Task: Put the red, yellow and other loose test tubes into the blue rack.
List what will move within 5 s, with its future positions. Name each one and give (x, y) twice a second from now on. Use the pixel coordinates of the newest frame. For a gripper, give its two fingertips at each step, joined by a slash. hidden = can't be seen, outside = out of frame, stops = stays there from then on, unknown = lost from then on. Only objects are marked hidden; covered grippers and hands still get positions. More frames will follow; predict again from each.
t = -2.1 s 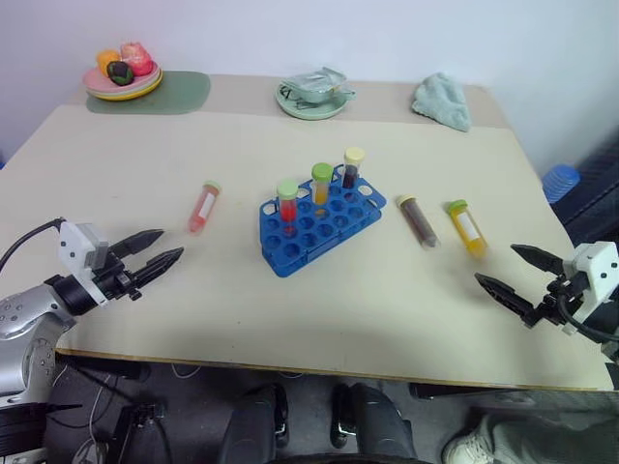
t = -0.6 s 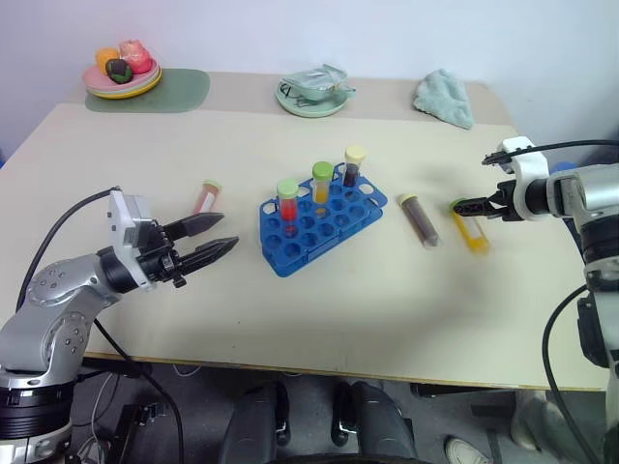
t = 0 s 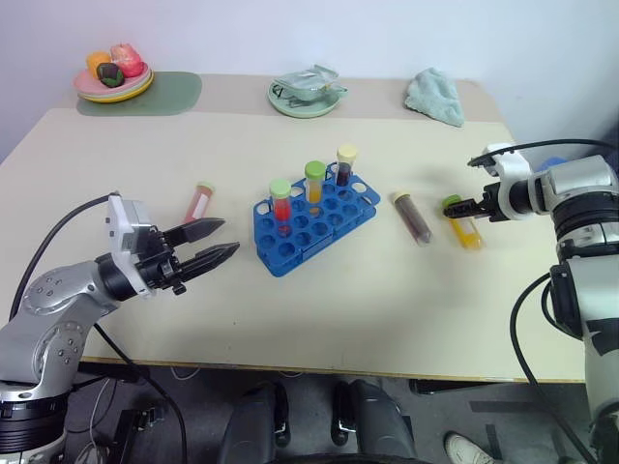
brown test tube with cream cap: (411, 217) (411, 217) (411, 217) (421, 212) (372, 178) (366, 171) (367, 173) (365, 180) (364, 190) stops
left gripper: (225, 220)/(240, 244) (220, 223)/(235, 245) (218, 223)/(234, 246) (213, 225)/(230, 246) (213, 218)/(231, 240) (213, 215)/(231, 236) (214, 214)/(232, 235) (216, 212)/(233, 233) (226, 211)/(242, 232) (239, 212)/(255, 233) (248, 224)/(260, 249)
right gripper: (443, 212)/(450, 207) (411, 203)/(419, 199) (394, 215)/(401, 212) (401, 212)/(411, 201) (357, 171)/(373, 161) (353, 158)/(375, 154) (356, 158)/(378, 157) (352, 166)/(379, 162) (383, 143)/(429, 123) (436, 153)/(478, 135) (450, 192)/(483, 181)

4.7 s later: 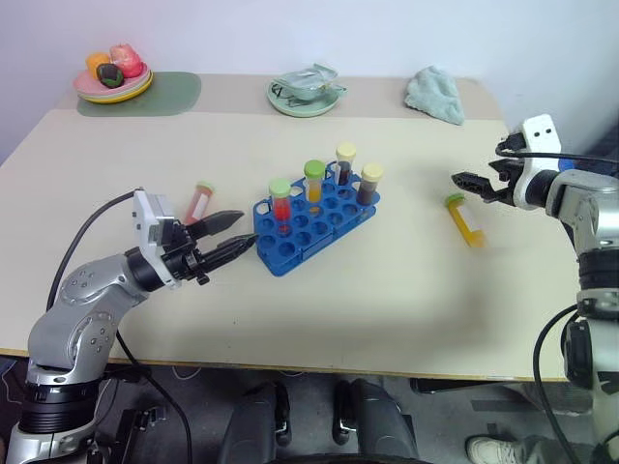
yellow test tube with green cap: (465, 221) (467, 221) (458, 224) (440, 228) (414, 238) (361, 207) (346, 175) (349, 175) (339, 181) (328, 187) (326, 189)
left gripper: (244, 213)/(259, 234) (251, 232)/(261, 259) (256, 241)/(262, 271) (258, 244)/(264, 274) (259, 246)/(265, 275) (258, 239)/(265, 268) (257, 236)/(266, 264) (253, 235)/(263, 263) stops
right gripper: (452, 177)/(488, 163) (448, 202)/(480, 192) (440, 219)/(465, 209) (427, 229)/(447, 216) (405, 245)/(418, 229) (349, 210)/(368, 200) (334, 173)/(357, 169) (337, 173)/(360, 170) (328, 180)/(349, 176) (317, 187)/(338, 182) (315, 190)/(336, 185)

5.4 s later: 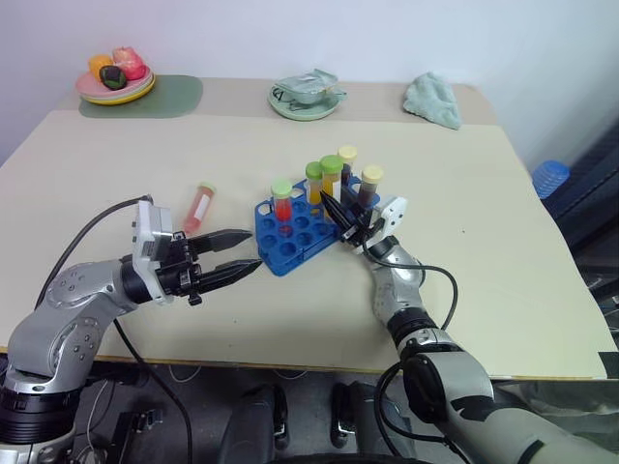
yellow test tube with green cap: (331, 189) (333, 190) (338, 172) (396, 236) (437, 280) (447, 286) (452, 281) (456, 276) (454, 272) (456, 268) (443, 267)
left gripper: (252, 233)/(263, 260) (253, 232)/(264, 259) (255, 231)/(266, 258) (259, 232)/(270, 259) (261, 233)/(271, 259) (262, 235)/(272, 261) (265, 250)/(272, 280) (270, 268)/(272, 304) (270, 264)/(274, 299) (271, 260)/(275, 295) (270, 257)/(274, 291)
right gripper: (319, 190)/(341, 186) (322, 191)/(344, 187) (325, 175)/(349, 164) (385, 241)/(401, 226) (421, 286)/(436, 259) (431, 295)/(450, 262) (435, 296)/(457, 263) (433, 295)/(458, 262) (434, 285)/(457, 258) (437, 274)/(457, 253) (427, 269)/(442, 250)

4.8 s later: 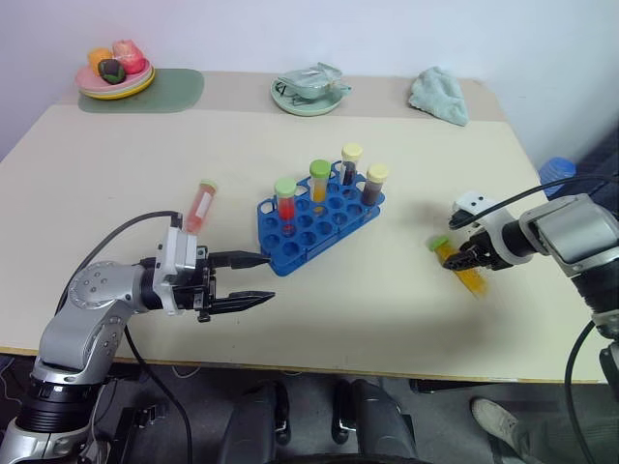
yellow test tube with green cap: (458, 266) (421, 269) (343, 177) (341, 178) (341, 188) (341, 197) (339, 208) (338, 207) (350, 209) (349, 209) (344, 207)
left gripper: (272, 258)/(276, 293) (267, 255)/(272, 288) (262, 249)/(267, 281) (257, 240)/(265, 269) (252, 229)/(263, 255) (247, 219)/(260, 244) (237, 205)/(254, 225) (142, 131)/(172, 125) (200, 177)/(205, 183) (211, 184)/(219, 193) (213, 188)/(221, 197)
right gripper: (442, 266)/(459, 248) (404, 273)/(417, 251) (329, 171)/(355, 160) (327, 171)/(353, 163) (328, 182)/(353, 175) (329, 192)/(352, 186) (319, 212)/(348, 180) (386, 246)/(410, 206) (338, 205)/(354, 155) (321, 200)/(339, 152) (316, 196)/(335, 149)

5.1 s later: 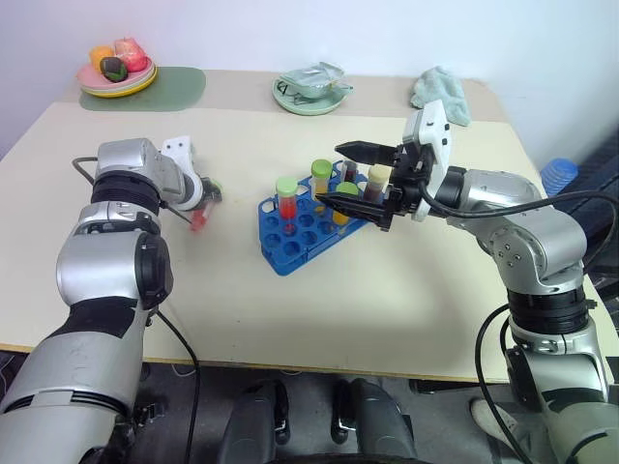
red test tube with pale green cap: (205, 206) (199, 211) (189, 217) (250, 199) (310, 182) (316, 200) (319, 209) (317, 214) (296, 210) stops
left gripper: (213, 188)/(221, 197) (206, 195)/(214, 203) (194, 202)/(202, 210) (252, 183)/(265, 193) (309, 164)/(328, 176) (316, 185)/(332, 198) (319, 194)/(334, 207) (317, 199)/(332, 212) (292, 205)/(326, 232) (288, 204)/(324, 232) (290, 205)/(318, 228)
right gripper: (315, 195)/(335, 148) (314, 198)/(333, 150) (315, 204)/(334, 157) (357, 231)/(383, 190) (399, 258)/(431, 224) (407, 268)/(445, 239) (405, 265)/(445, 236) (399, 258)/(438, 229) (397, 256)/(435, 224) (397, 258)/(434, 226) (396, 261)/(433, 230)

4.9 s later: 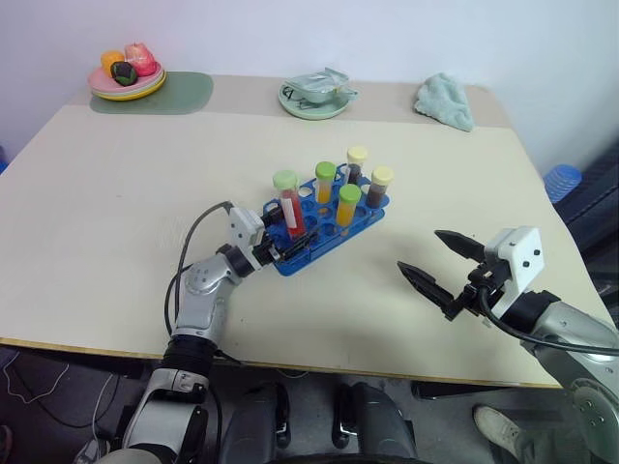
red test tube with pale green cap: (291, 206) (297, 213) (296, 210) (301, 216) (307, 213) (310, 204) (322, 214) (314, 211) (317, 214) (320, 214) (322, 220)
left gripper: (289, 206)/(318, 230) (293, 203)/(315, 221) (294, 209)/(313, 219) (299, 216)/(319, 225) (305, 213)/(321, 225) (309, 203)/(325, 218) (320, 215)/(337, 229) (312, 210)/(328, 224) (315, 213)/(331, 228) (318, 214)/(336, 229) (322, 208)/(338, 234)
right gripper: (398, 262)/(434, 231) (393, 258)/(429, 227) (393, 256)/(429, 226) (393, 259)/(429, 229) (395, 265)/(433, 238) (390, 271)/(429, 246) stops

